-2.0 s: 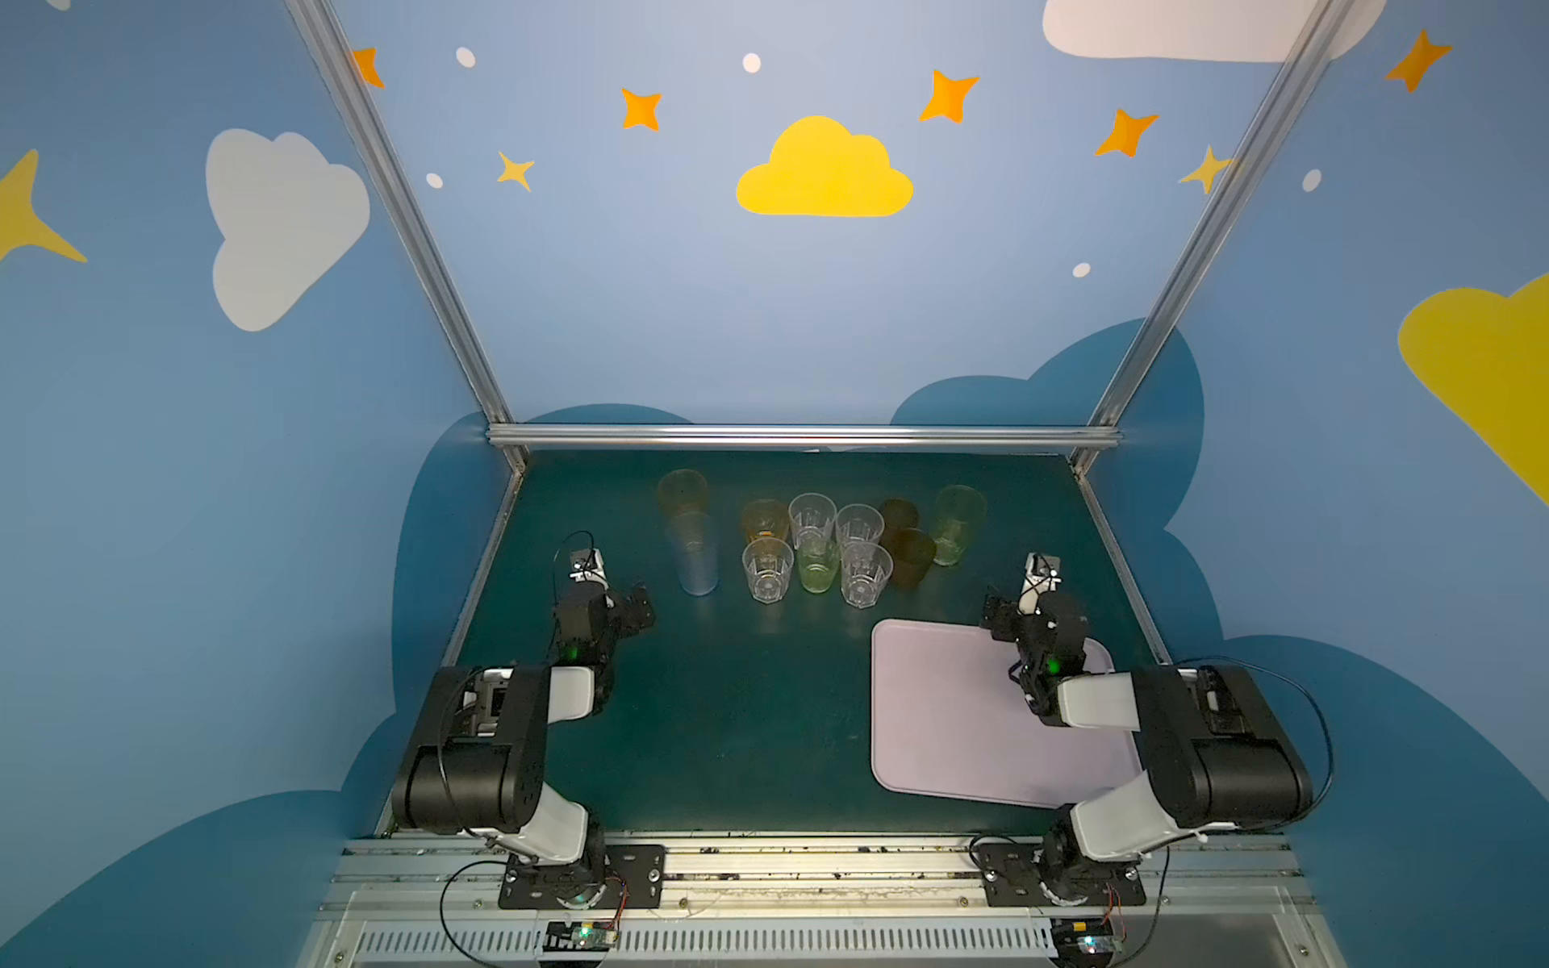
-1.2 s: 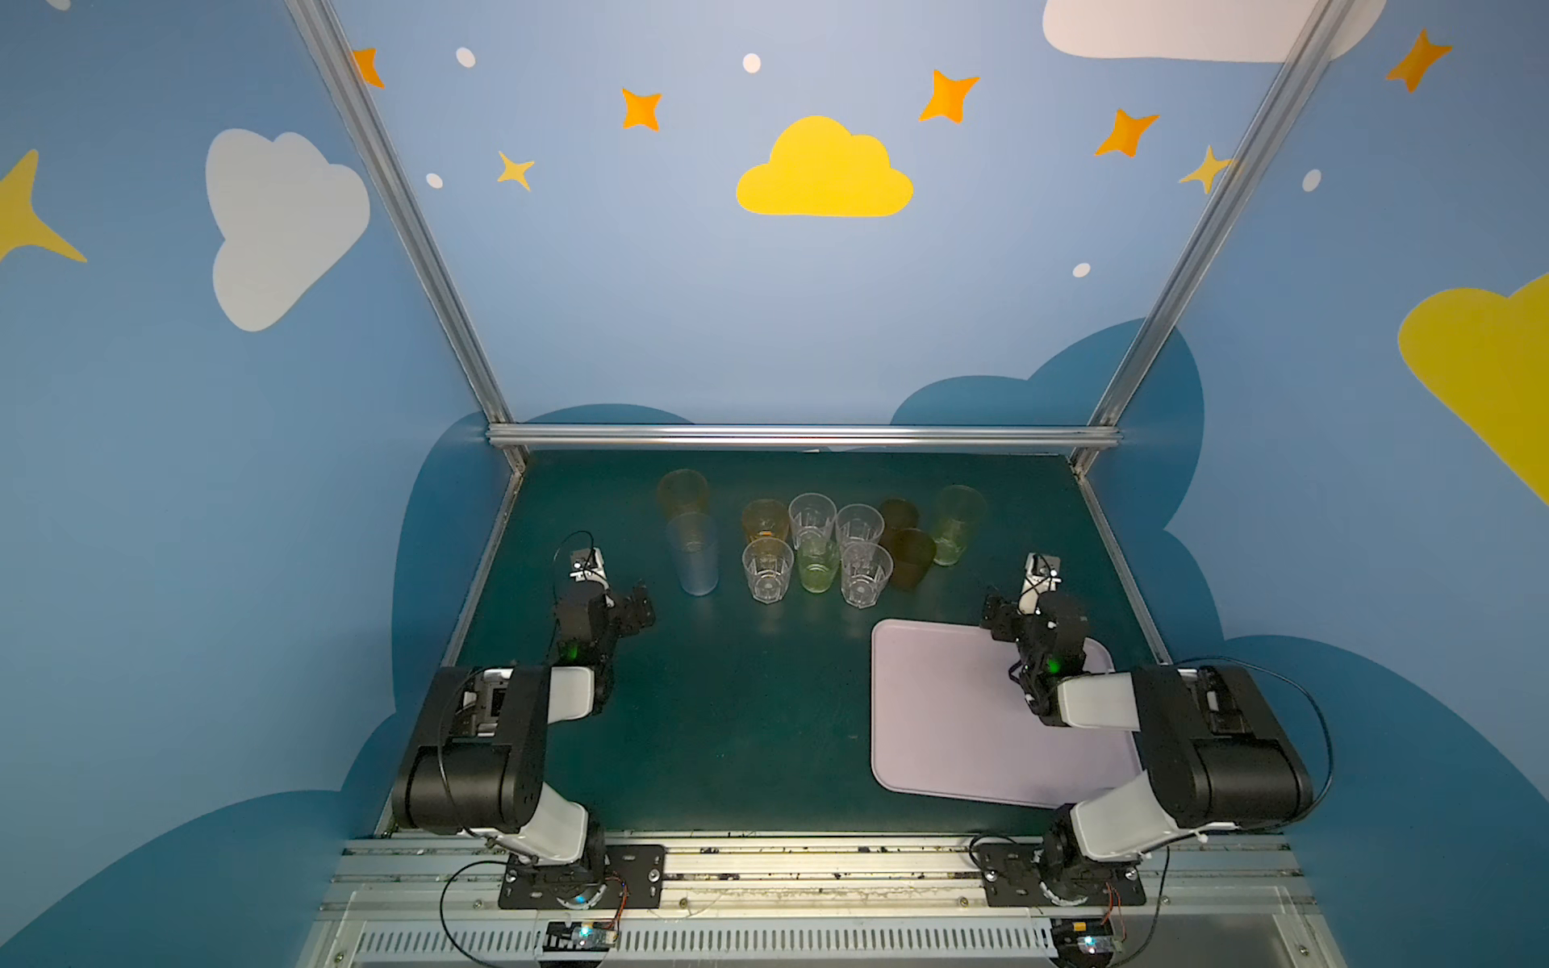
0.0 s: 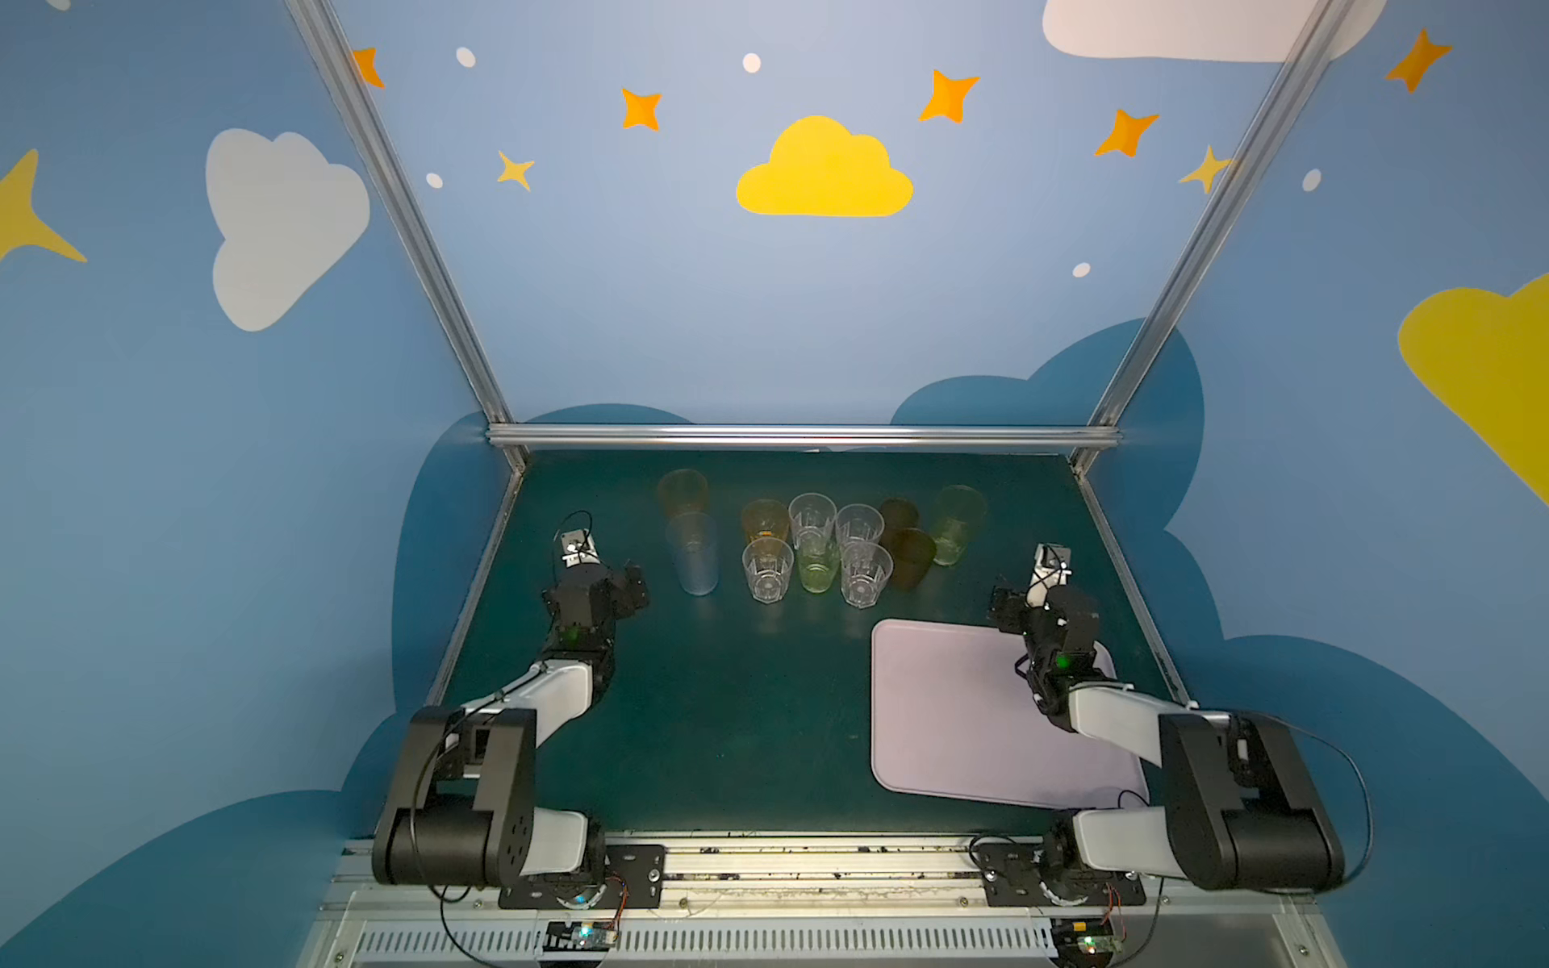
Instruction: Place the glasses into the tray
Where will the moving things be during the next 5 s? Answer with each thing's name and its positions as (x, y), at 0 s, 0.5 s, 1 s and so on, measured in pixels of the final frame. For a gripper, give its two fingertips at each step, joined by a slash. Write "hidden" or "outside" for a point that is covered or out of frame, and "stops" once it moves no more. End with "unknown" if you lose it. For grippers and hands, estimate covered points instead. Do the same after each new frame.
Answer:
lilac tray: (1000, 711) (1000, 711) (1000, 711) (1000, 711) (1000, 711) (1000, 711) (998, 713) (996, 715) (959, 713) (906, 707) (857, 702)
left gripper: (545, 593)/(641, 583) (578, 601)/(664, 596) (681, 625)/(728, 649) (802, 666)/(824, 704) (883, 692)/(893, 736) (888, 700)/(893, 736) (888, 709)/(891, 734) (881, 718)/(885, 730) (836, 715)/(841, 729) (773, 706)/(776, 730) (714, 697)/(718, 730)
right gripper: (995, 603)/(1092, 607) (1003, 599)/(1079, 601) (983, 632)/(1022, 623) (965, 662)/(1006, 654) (956, 685)/(997, 678) (959, 694)/(999, 687) stops

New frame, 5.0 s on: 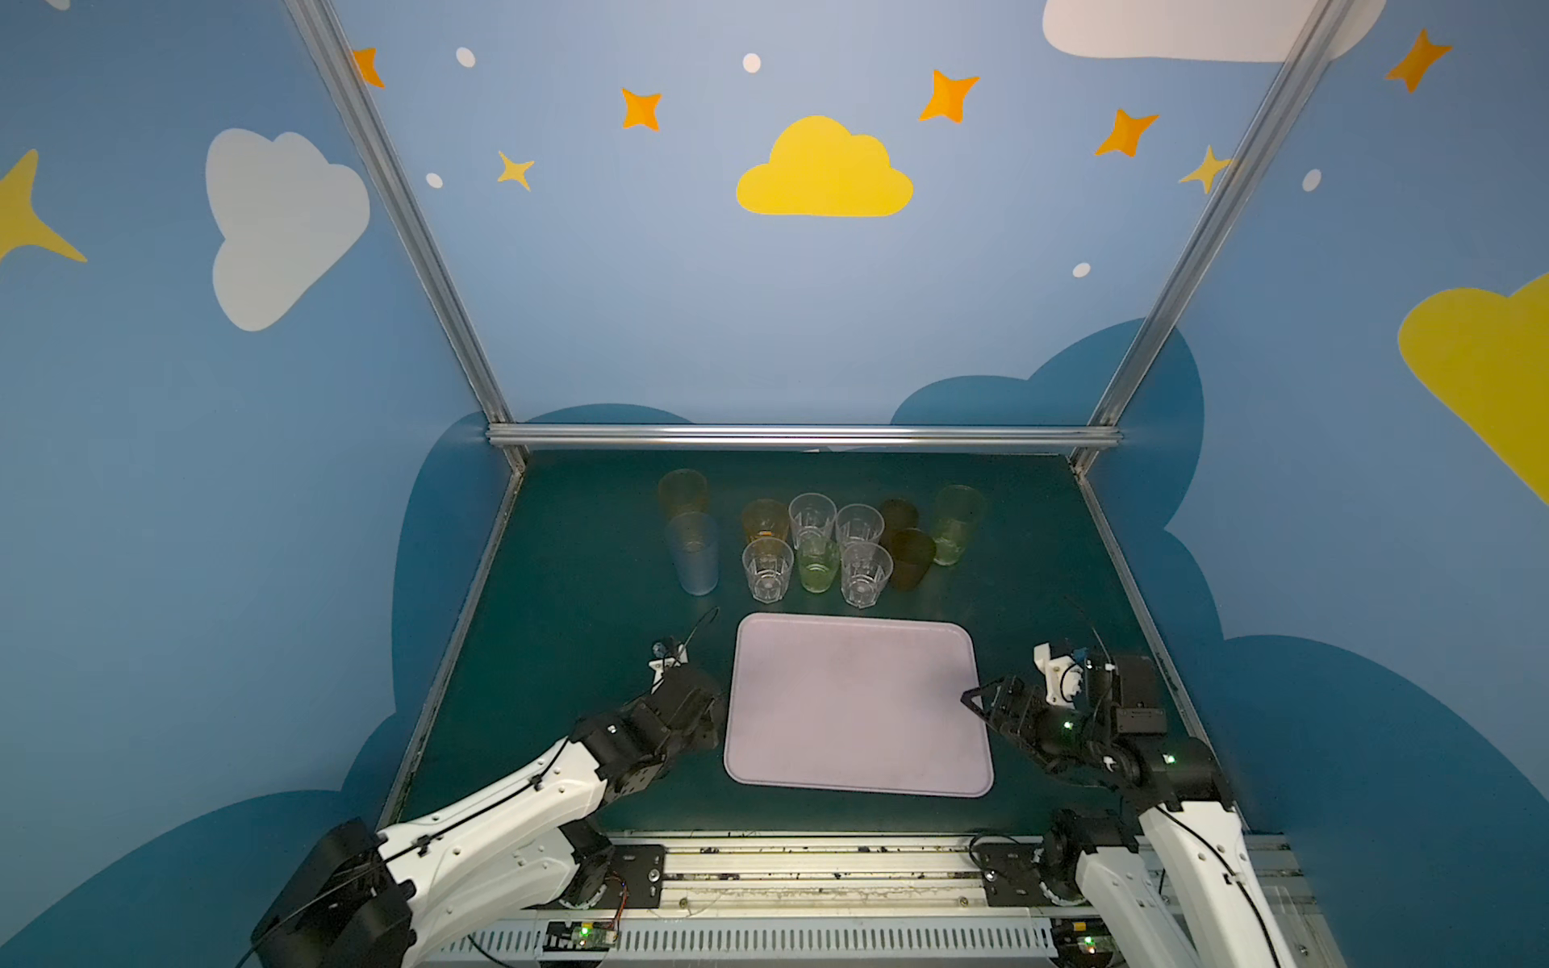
left gripper: (714, 697)/(716, 731) (718, 693)/(736, 718) (723, 680)/(732, 714) (738, 673)/(741, 710) (736, 685)/(740, 703) (722, 685)/(727, 697) (716, 671)/(725, 683) (714, 649)/(732, 663) stops
right gripper: (961, 699)/(1000, 692) (963, 678)/(1002, 669) (965, 652)/(1004, 645) (964, 651)/(1002, 641) (966, 657)/(1005, 647) (969, 663)/(1008, 652) (958, 639)/(993, 626) (937, 594)/(965, 580) (932, 575)/(955, 559) stops

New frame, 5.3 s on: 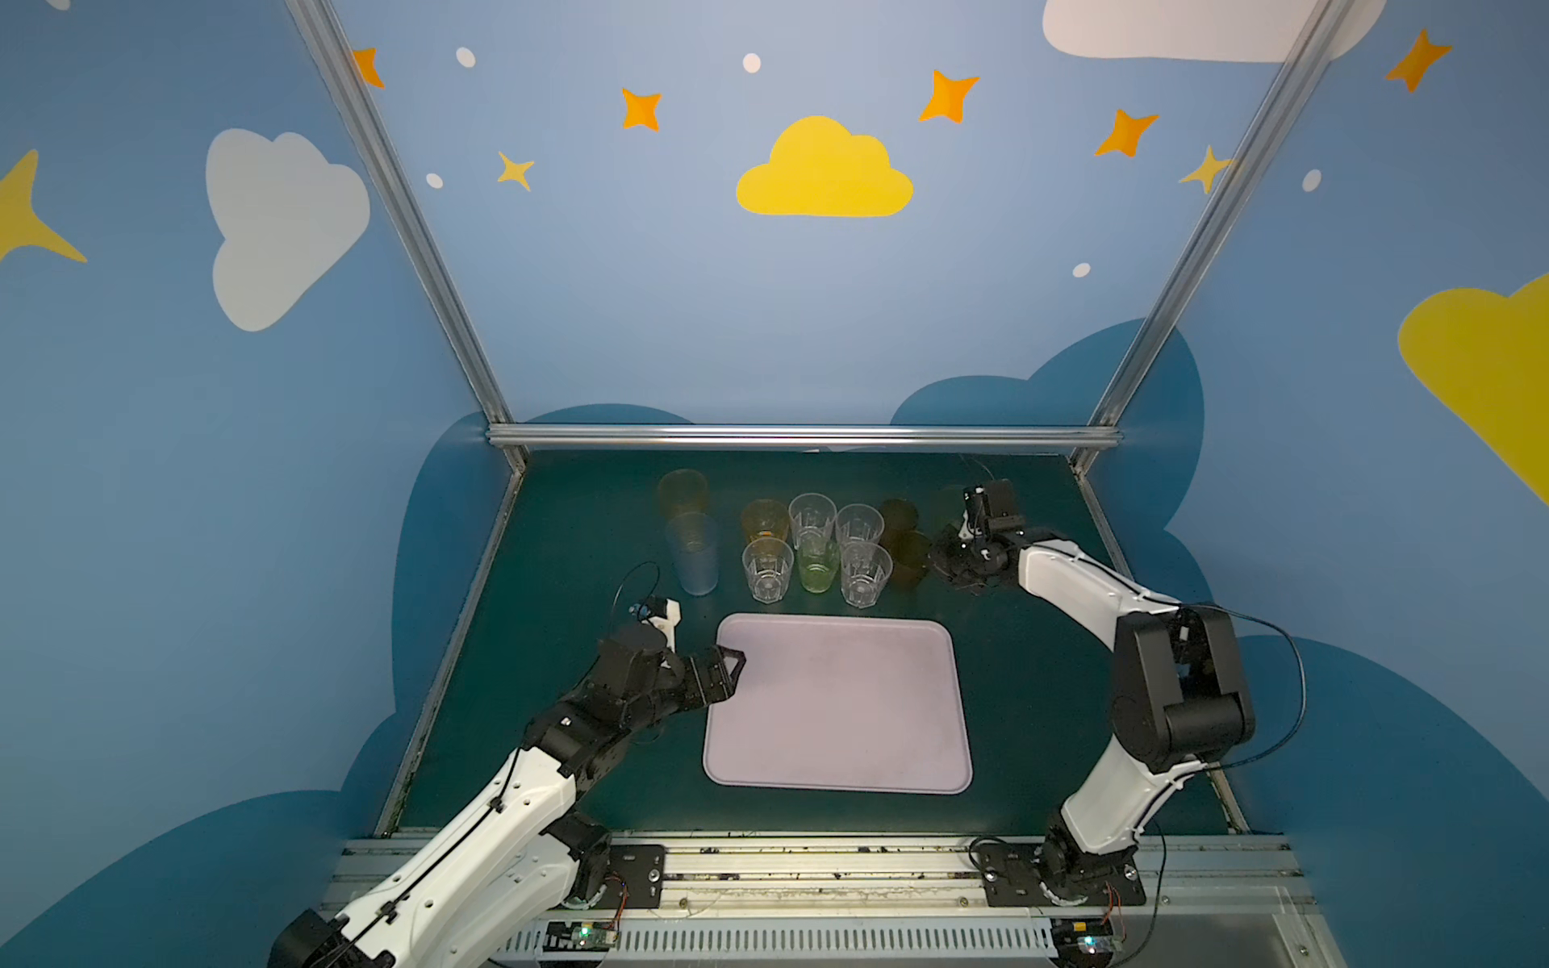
brown glass: (910, 561) (912, 566) (919, 575) (936, 587) (940, 630) (945, 672) (949, 702) (952, 719) (951, 734) stops
left gripper: (724, 649)/(743, 661) (726, 653)/(745, 667) (726, 653)/(746, 668) (726, 651)/(746, 666) (745, 662)/(767, 678) (762, 673)/(787, 689) stops
right gripper: (927, 561)/(939, 559) (929, 566)/(939, 564) (936, 578)/(946, 575) (955, 592)/(964, 590) (965, 634)/(976, 632) (973, 677)/(985, 674) (972, 704)/(984, 702) (967, 718)/(976, 717) (959, 730)/(969, 730) (953, 736)/(964, 736) (946, 725)/(962, 709)

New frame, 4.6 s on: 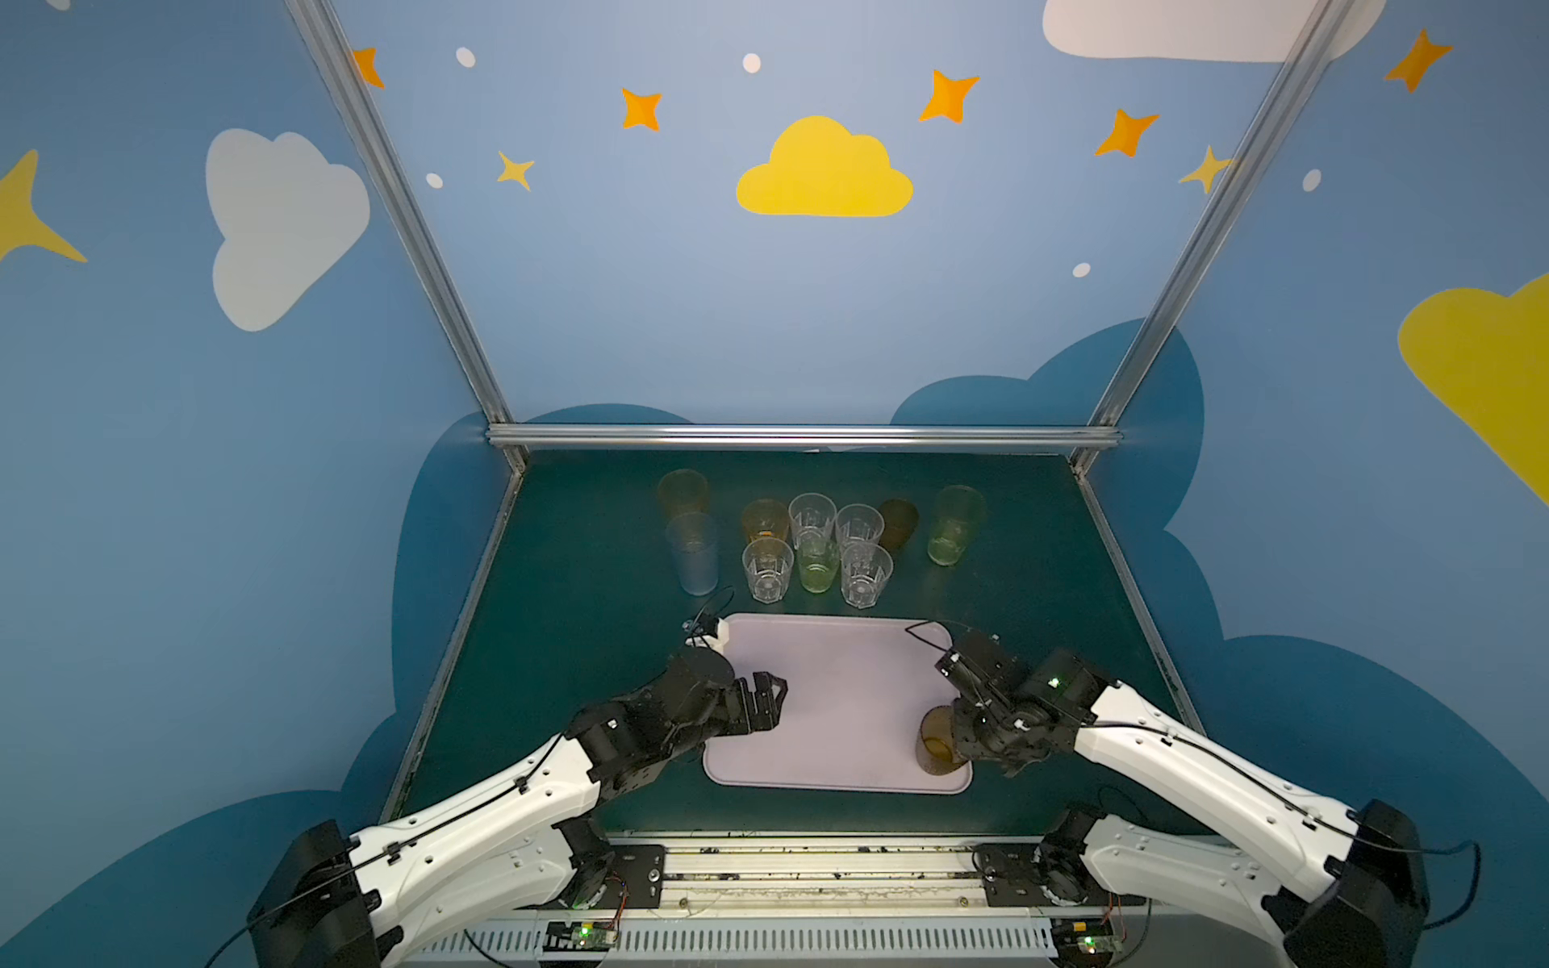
left gripper: (762, 673)/(787, 690) (762, 673)/(787, 687) (759, 662)/(783, 675) (746, 657)/(770, 669) (728, 654)/(750, 666) stops
right gripper: (951, 736)/(963, 736) (944, 721)/(961, 699) (928, 683)/(950, 661) (915, 649)/(937, 625) (903, 616)/(921, 590) (885, 595)/(902, 574) (876, 580)/(893, 569) stops

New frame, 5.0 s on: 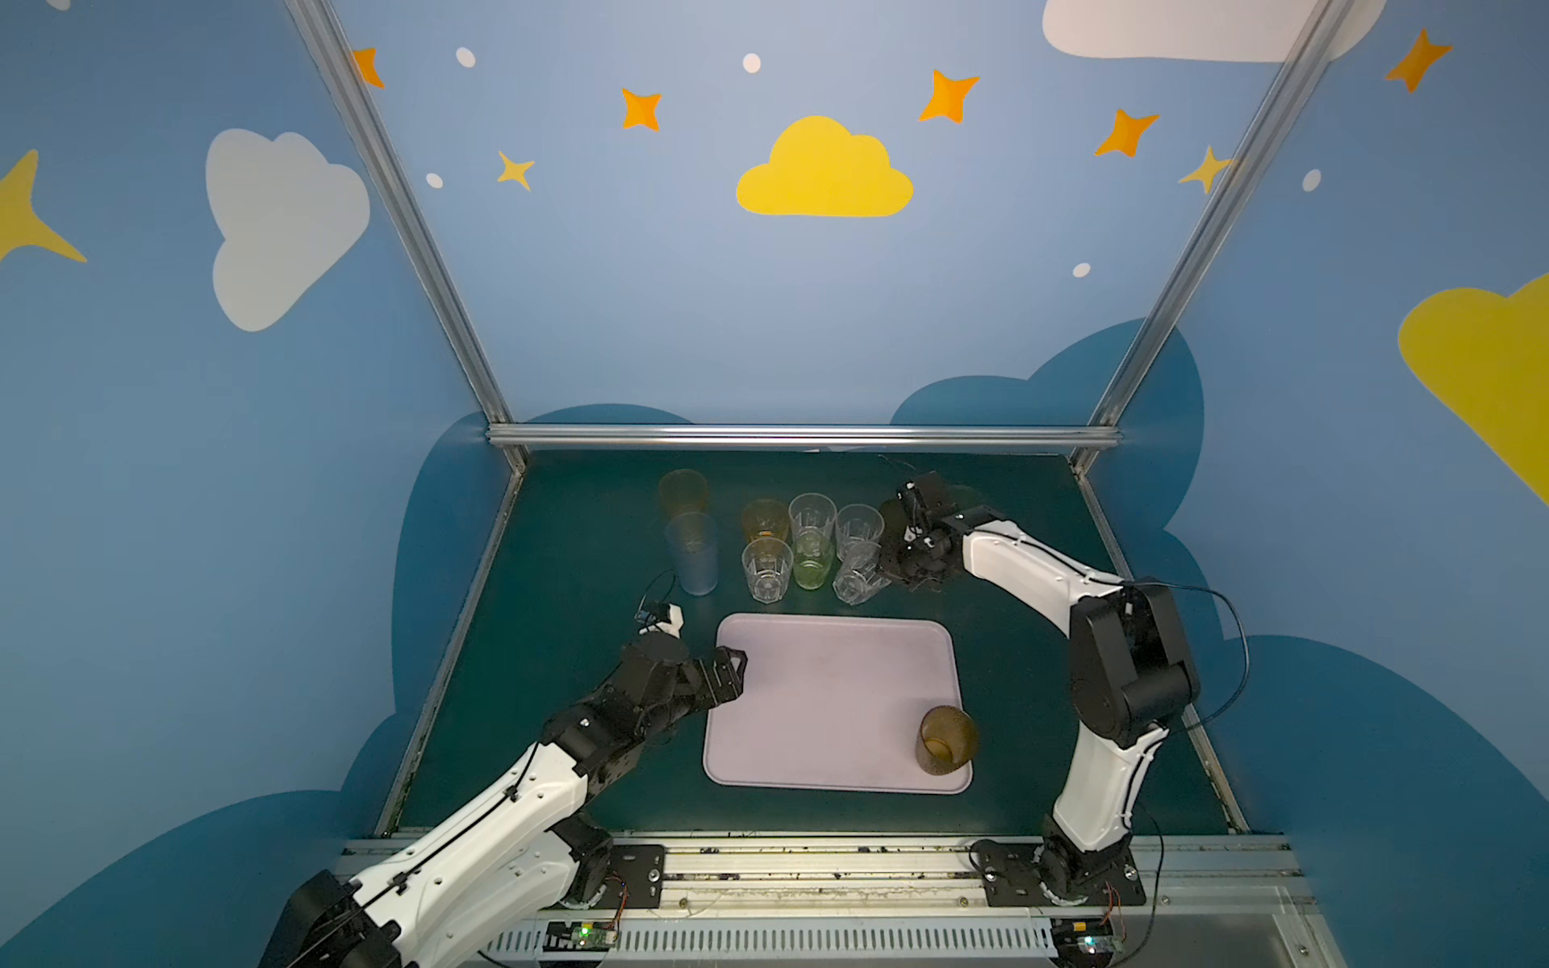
clear faceted glass: (864, 576) (881, 582) (897, 603) (909, 624) (918, 641) (927, 658) (935, 678) stops
left gripper: (724, 649)/(746, 661) (726, 649)/(750, 663) (728, 652)/(755, 668) (736, 661)/(767, 680) (751, 671)/(785, 693) (768, 675)/(800, 697) (772, 675)/(804, 699) (772, 675)/(804, 699) (772, 675)/(804, 699) (772, 667)/(801, 690) (771, 626)/(797, 645)
right gripper: (879, 569)/(888, 569) (902, 582)/(912, 579) (922, 606)/(931, 604) (934, 629)/(944, 627) (941, 645)/(951, 643) (944, 657)/(954, 655) (946, 671)/(956, 671) (946, 675)/(956, 673) (944, 675)/(956, 663) (939, 674)/(955, 651) (929, 671)/(950, 649)

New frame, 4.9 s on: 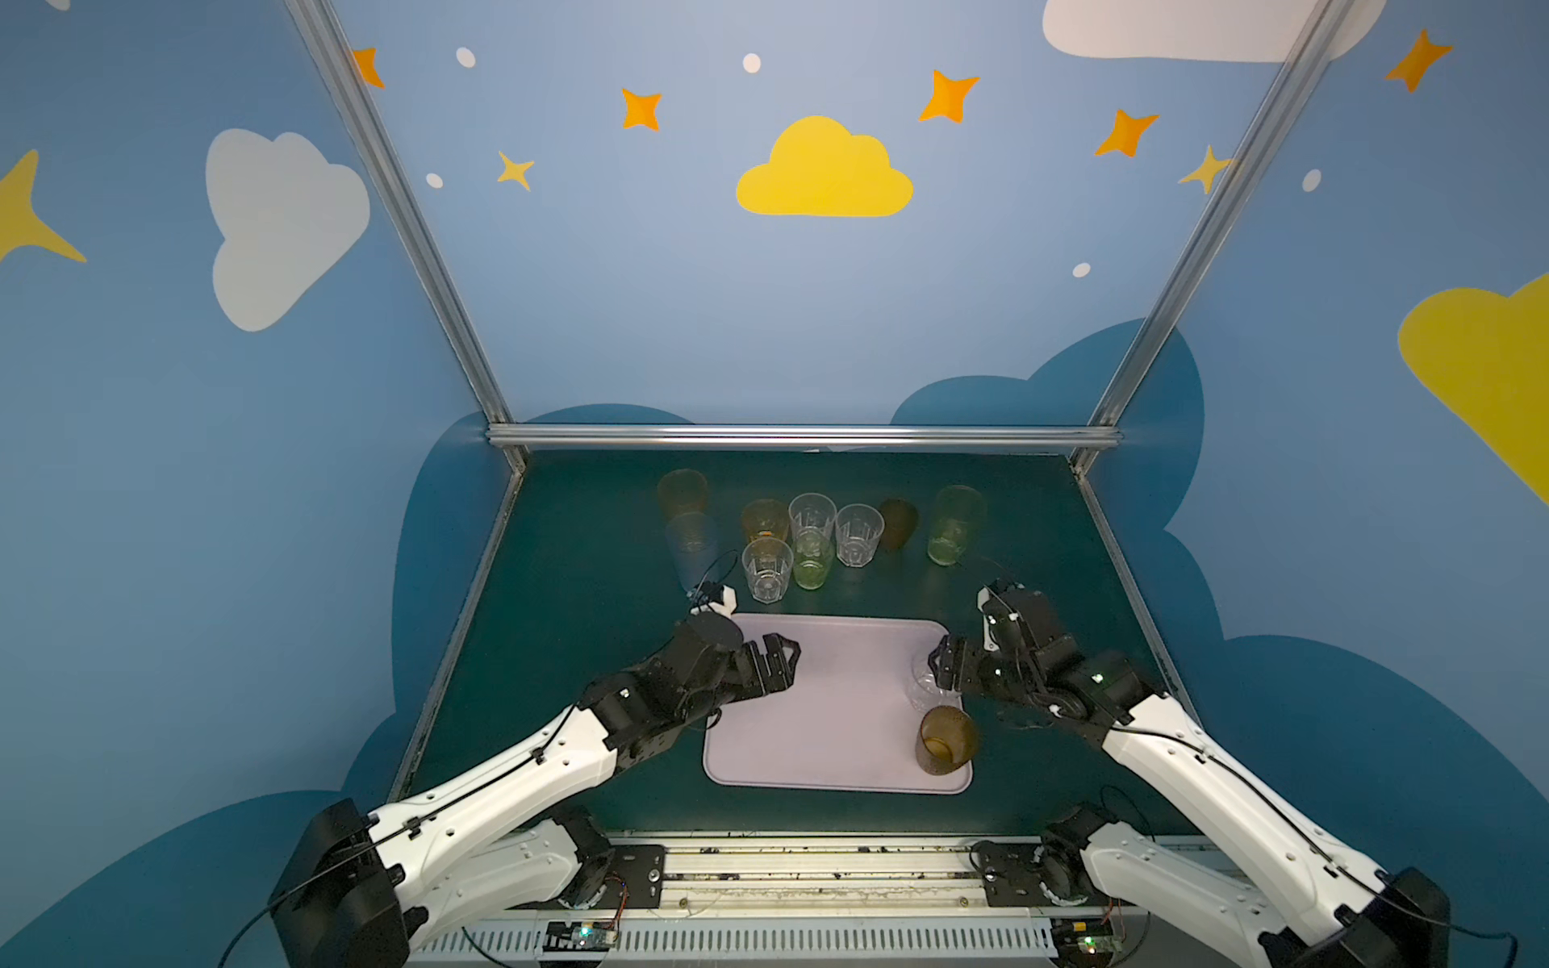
left gripper: (772, 634)/(799, 651) (765, 596)/(788, 620) (761, 578)/(783, 602) (754, 573)/(776, 586) (750, 570)/(771, 576) (749, 569)/(770, 571) stops
right gripper: (929, 668)/(949, 644) (928, 683)/(957, 670) (930, 693)/(965, 684) (935, 700)/(971, 693) (939, 706)/(975, 699) stops

